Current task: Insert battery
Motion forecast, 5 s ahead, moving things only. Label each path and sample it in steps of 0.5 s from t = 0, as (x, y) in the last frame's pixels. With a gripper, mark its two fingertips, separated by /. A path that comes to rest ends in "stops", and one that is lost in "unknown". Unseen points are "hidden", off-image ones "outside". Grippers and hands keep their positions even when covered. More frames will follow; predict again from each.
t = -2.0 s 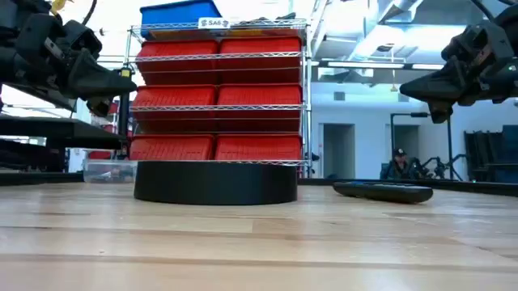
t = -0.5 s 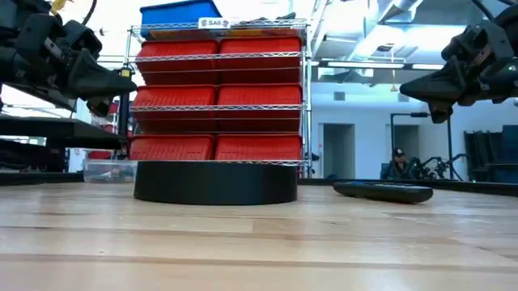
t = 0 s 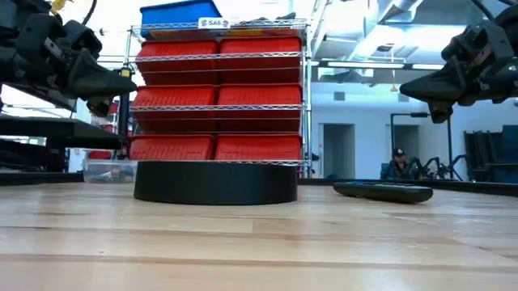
left gripper: (136, 86)/(136, 88) (136, 86)/(136, 88) (136, 86)/(136, 88) (135, 85)/(135, 87) (142, 83)/(142, 85) (159, 79)/(158, 83) (176, 76)/(174, 80) (183, 78)/(177, 87) (187, 82)/(177, 97) (199, 74)/(184, 101) (189, 71)/(171, 101)
right gripper: (400, 87)/(400, 91) (400, 87)/(400, 91) (400, 87)/(400, 91) (400, 87)/(400, 91) (400, 87)/(400, 91) (400, 87)/(400, 91) (400, 87)/(400, 91) (400, 84)/(400, 87) (399, 80)/(399, 83) (399, 77)/(399, 79) (391, 57)/(390, 72)

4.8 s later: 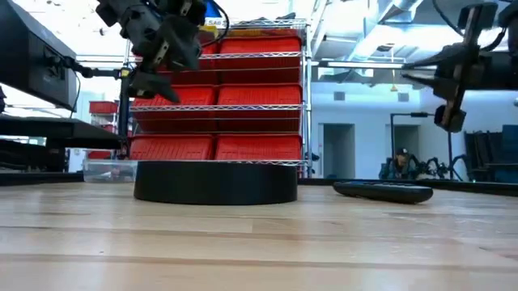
black round wall clock: (215, 182) (215, 182) (215, 182) (212, 182) (214, 182) (226, 183) (236, 184) (240, 184) (240, 184) (234, 184) (234, 185)
black remote control: (383, 192) (383, 192) (383, 192) (380, 192) (377, 192) (386, 193) (389, 193) (407, 193) (447, 193) (456, 193) (456, 193)
left gripper: (197, 70)/(179, 102) (176, 74)/(159, 99) (156, 95)/(140, 124) (141, 132)/(126, 158) (157, 159)/(140, 182) (173, 165)/(153, 189) (180, 165)/(159, 192) stops
right gripper: (403, 65)/(402, 75) (373, 44)/(372, 66) (303, 110)/(322, 140) (281, 152)/(307, 184) (273, 159)/(301, 191) (281, 163)/(310, 195) (313, 163)/(343, 186) (335, 167)/(367, 182) (335, 153)/(365, 171) (297, 161)/(326, 191) (291, 164)/(322, 198)

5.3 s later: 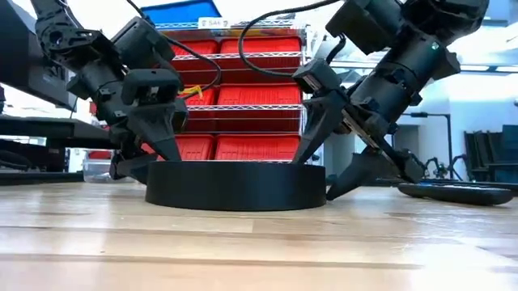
black round wall clock: (236, 185) (236, 186) (232, 186) (220, 185) (212, 150) (243, 150) (235, 179) (221, 208) stops
left gripper: (180, 165)/(160, 191) (180, 165)/(160, 191) (179, 165)/(160, 191) (175, 163)/(157, 190) (156, 151)/(143, 181) (194, 114)/(172, 149) (201, 110)/(179, 144) (192, 108)/(173, 144) (154, 93)/(136, 135) (119, 104)/(97, 147) (77, 154)/(55, 184)
right gripper: (294, 164)/(327, 199) (295, 164)/(333, 202) (286, 162)/(326, 204) (270, 158)/(308, 203) (275, 94)/(305, 141) (263, 79)/(297, 125) (281, 106)/(317, 146) (314, 135)/(347, 170) (374, 148)/(388, 171) (410, 198)/(412, 197) (385, 168)/(399, 210)

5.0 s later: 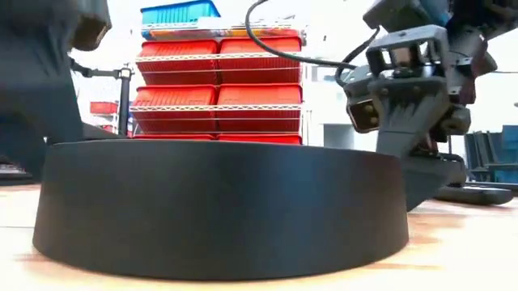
black round wall clock: (221, 208) (228, 209) (213, 206) (172, 204) (162, 204) (144, 205) (129, 202) (134, 186) (155, 193) (177, 200) (165, 203)
left gripper: (77, 154)/(55, 184) (113, 154)/(77, 192) (113, 154)/(69, 190) (83, 152)/(44, 191) (79, 151)/(41, 191) (76, 148)/(38, 191) (72, 144)/(36, 189) (67, 138)/(34, 186) (76, 143)/(40, 192) (85, 148)/(46, 199) (89, 151)/(51, 202)
right gripper: (385, 168)/(399, 210) (379, 165)/(398, 210) (371, 163)/(393, 212) (344, 150)/(367, 202) (314, 154)/(350, 213) (271, 150)/(322, 217) (267, 140)/(317, 217) (290, 123)/(324, 209) (298, 138)/(339, 211) (306, 154)/(355, 213) (279, 155)/(333, 217)

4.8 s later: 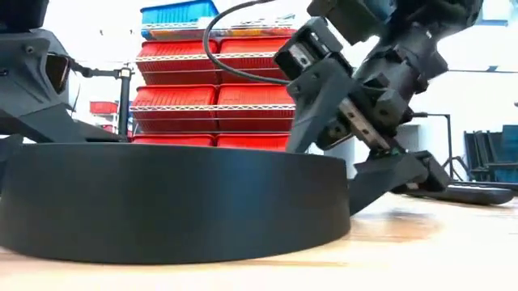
black round wall clock: (172, 202) (154, 203) (165, 180) (207, 97) (179, 91) (169, 89) (171, 89) (168, 95) (186, 102) (199, 103) (213, 107)
left gripper: (87, 150)/(49, 202) (91, 151)/(54, 202) (101, 151)/(68, 203) (120, 154)/(99, 204) (138, 162)/(114, 203) (149, 164)/(123, 202) (155, 163)/(128, 201) (162, 161)/(134, 199) (169, 158)/(142, 196) (178, 146)/(151, 188) (176, 128)/(151, 174)
right gripper: (287, 157)/(342, 217) (266, 151)/(321, 218) (269, 120)/(312, 185) (237, 7)/(265, 62) (206, 2)/(235, 50) (191, 0)/(219, 42) (185, 0)/(213, 37) (163, 5)/(195, 48) (163, 3)/(186, 40) (173, 0)/(187, 28) (170, 16)/(196, 36)

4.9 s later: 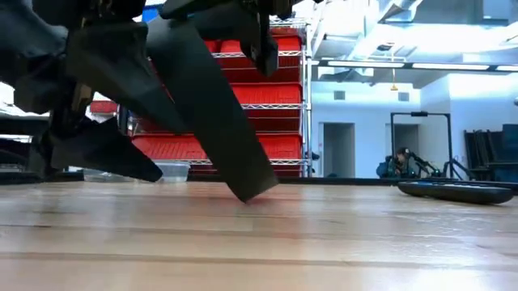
black round wall clock: (209, 107) (230, 107) (282, 150) (296, 176) (297, 184) stops
left gripper: (187, 132)/(161, 176) (134, 115)/(112, 163) (48, 126)/(24, 169) (35, 116)/(1, 154) (107, 77)/(81, 107) (153, 72)/(134, 88) (154, 100)/(134, 107) (148, 123)/(131, 127) (138, 143)/(125, 145) (127, 162)/(120, 162) (128, 164)/(120, 164)
right gripper: (160, 13)/(188, 32) (207, 29)/(230, 53) (282, 124)/(288, 121) (295, 134)/(304, 121) outside outside (314, 32)/(316, 44) (315, 36)/(316, 47) (316, 43)/(318, 54) (316, 49)/(319, 60) (317, 50)/(319, 61)

